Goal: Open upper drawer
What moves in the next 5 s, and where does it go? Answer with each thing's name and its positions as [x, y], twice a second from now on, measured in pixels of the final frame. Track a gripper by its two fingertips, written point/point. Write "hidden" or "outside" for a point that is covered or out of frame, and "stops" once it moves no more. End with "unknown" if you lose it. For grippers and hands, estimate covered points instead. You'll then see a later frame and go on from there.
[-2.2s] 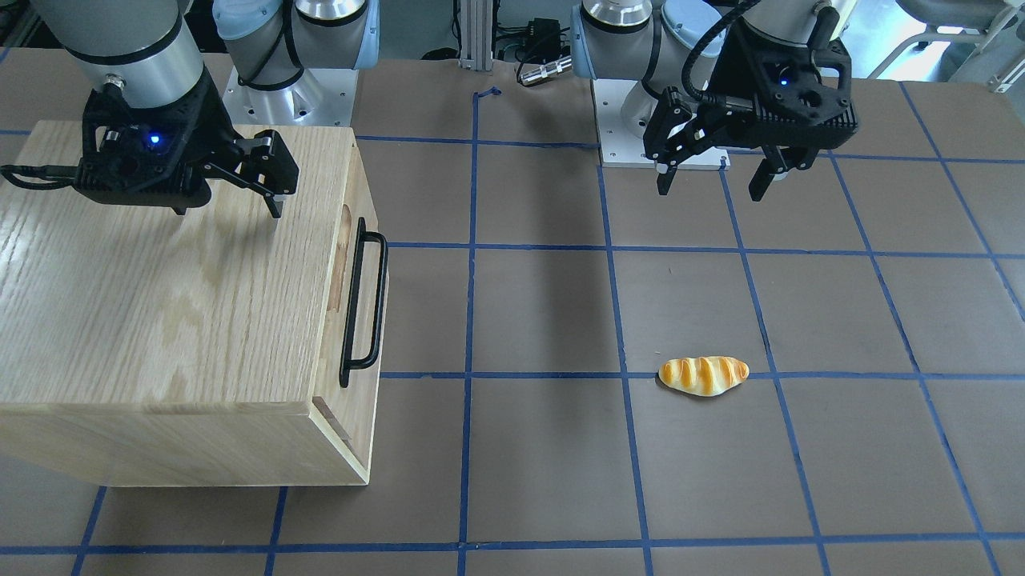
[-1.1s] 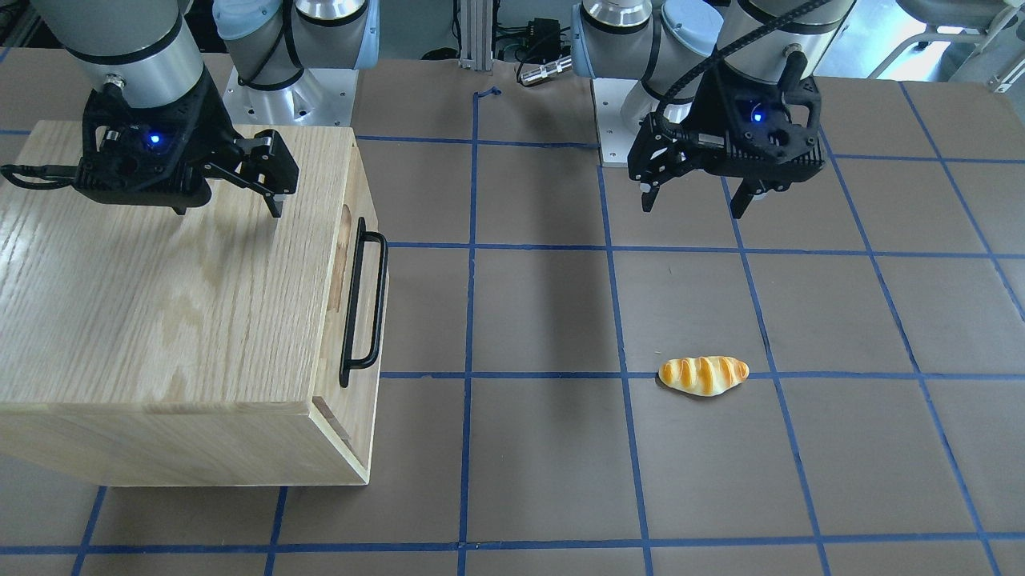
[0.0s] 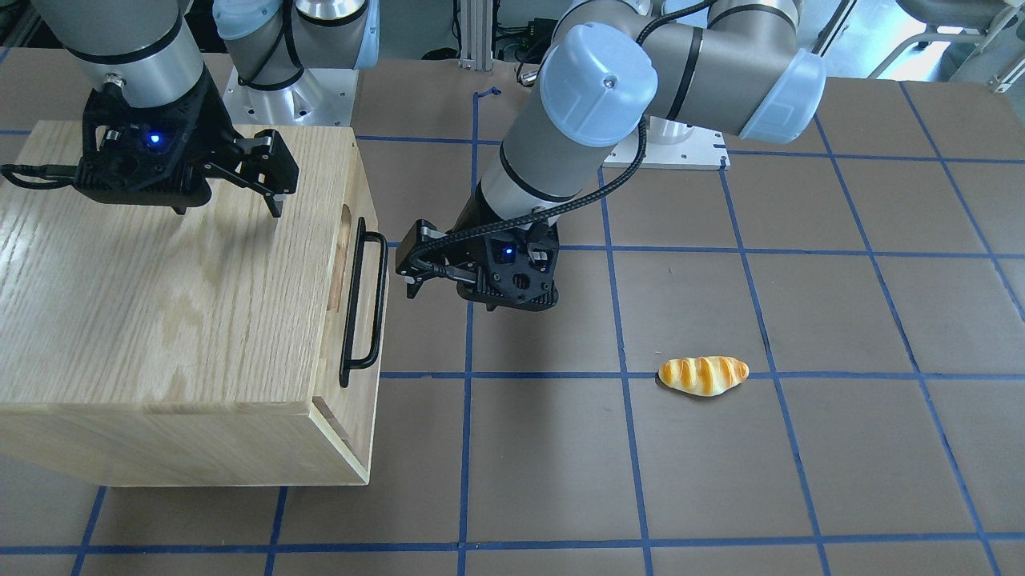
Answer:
wooden upper drawer with black handle: [213, 298] [213, 298] [213, 298] [213, 298] [213, 298] [216, 298] [227, 298] [235, 298] stops
robot's left gripper: [489, 307]/[416, 297] [448, 299]/[376, 287] [443, 299]/[371, 287] [440, 301]/[369, 289] [434, 302]/[363, 288] [437, 304]/[367, 289] [445, 309]/[375, 294] [471, 319]/[400, 303] [491, 327]/[419, 310] [477, 322]/[406, 308] [462, 313]/[391, 297]

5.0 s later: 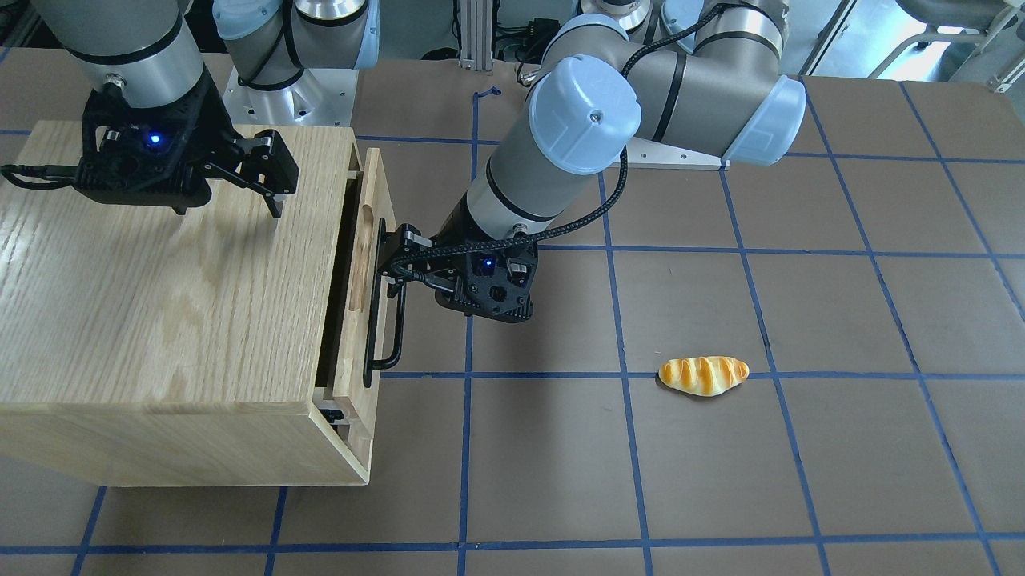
wooden upper drawer with black handle: [235, 298] [242, 298] [249, 298] [256, 298] [273, 298] [306, 298] [342, 298] [375, 298] [385, 298] [394, 298] [394, 298]
robot's left gripper: [462, 313]/[391, 297] [462, 317]/[392, 301] [464, 316]/[395, 300] [480, 316]/[411, 299] [496, 318]/[427, 300] [528, 322]/[460, 304] [570, 320]/[502, 302] [598, 318]/[531, 300] [636, 302]/[566, 287] [728, 230]/[649, 220] [759, 203]/[675, 195]

